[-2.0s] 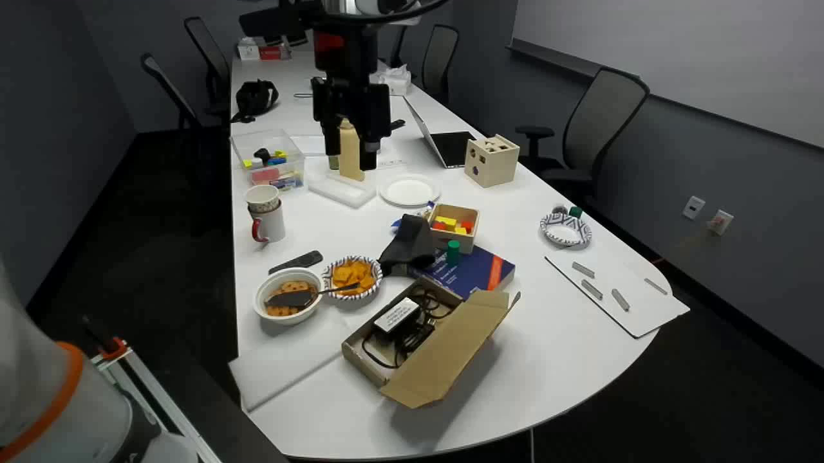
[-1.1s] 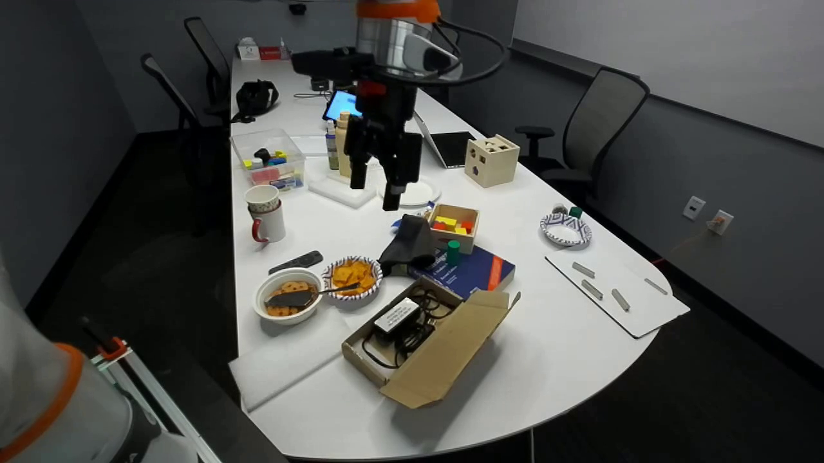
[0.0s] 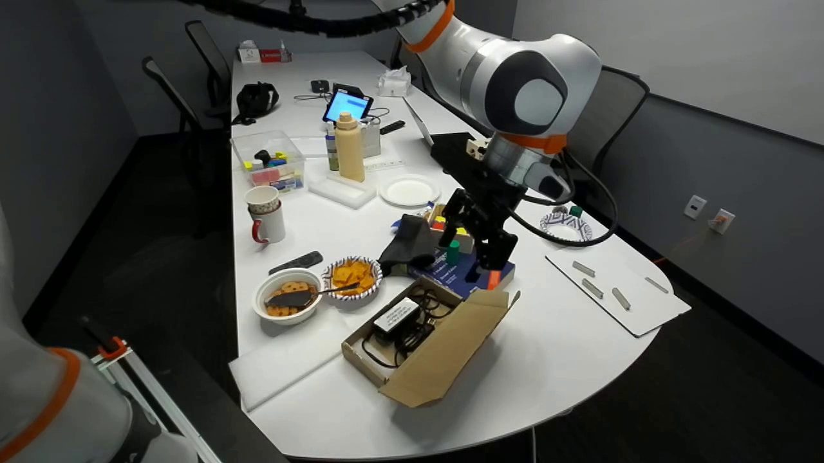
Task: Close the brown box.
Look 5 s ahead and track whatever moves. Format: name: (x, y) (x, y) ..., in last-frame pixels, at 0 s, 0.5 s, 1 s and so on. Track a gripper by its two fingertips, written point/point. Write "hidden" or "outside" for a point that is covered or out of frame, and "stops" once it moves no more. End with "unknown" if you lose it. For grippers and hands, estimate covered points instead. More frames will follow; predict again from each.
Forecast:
brown cardboard box: (425, 342) (425, 342) (425, 342) (425, 342) (424, 342) (423, 341) (421, 340) (411, 332) (403, 325) (392, 318) (384, 316)
white foam board: (294, 356) (294, 356) (294, 356) (294, 356) (294, 356) (294, 356) (294, 356) (286, 359) (283, 360) (276, 360) (272, 358)
gripper: (469, 282)/(444, 250) (475, 292)/(449, 259) (501, 318)/(473, 282) (501, 343)/(474, 307) (489, 341)/(478, 326) (486, 335)/(483, 332) (489, 339)/(487, 337) (481, 325)/(478, 324) (472, 308)/(469, 306) (460, 300)/(457, 299) (446, 293)/(444, 291)

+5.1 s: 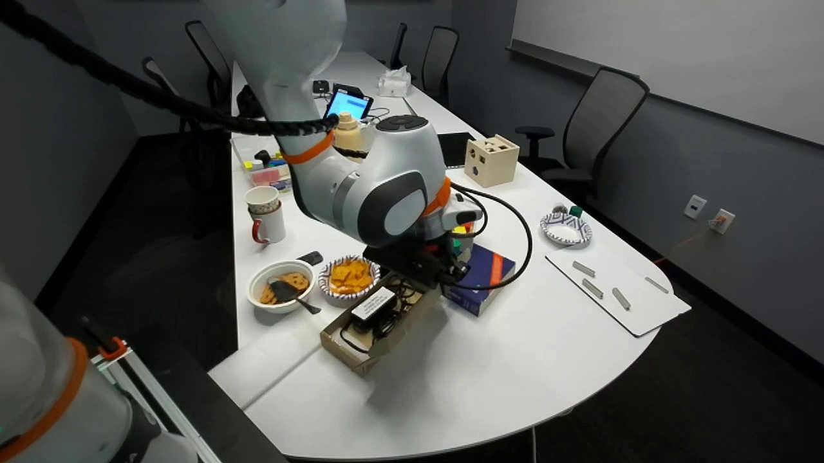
brown cardboard box: (382, 315) (382, 312) (380, 309) (377, 305) (376, 307) (377, 308) (376, 307) (369, 305) (360, 303) (358, 305) (358, 311)
white bowl with snacks: (279, 286) (279, 286) (278, 286) (278, 286) (278, 286) (278, 286) (278, 286) (273, 282) (267, 276) stops
metal serving spoon: (292, 296) (291, 295) (290, 295) (290, 295) (290, 295) (290, 295) (290, 295) (285, 291) (279, 285) stops
white foam board: (270, 358) (269, 356) (268, 355) (268, 355) (268, 355) (268, 355) (268, 355) (263, 349) (256, 342) stops
gripper: (445, 290)/(442, 289) (435, 284)/(433, 283) (415, 286)/(396, 279) (372, 278)/(342, 259) (392, 303)/(364, 276) (399, 319)/(376, 286) (386, 304)/(370, 268) (373, 299)/(359, 263) (358, 291)/(343, 255) (348, 286)/(332, 250) (341, 301)/(324, 266)

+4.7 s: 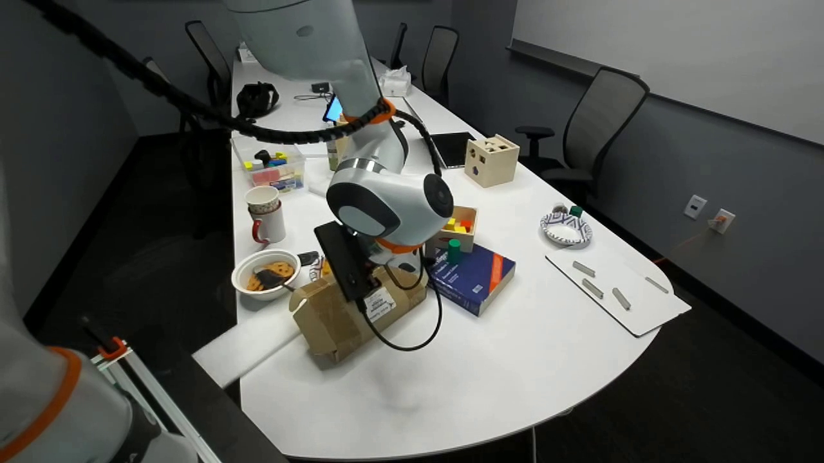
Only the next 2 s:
brown cardboard box: (358, 306) (358, 314) (361, 318) (369, 316) (372, 315)
gripper: (346, 292)/(329, 256) (339, 312)/(321, 277) (342, 324)/(323, 290) (354, 321)/(334, 288) (377, 301)/(355, 269)

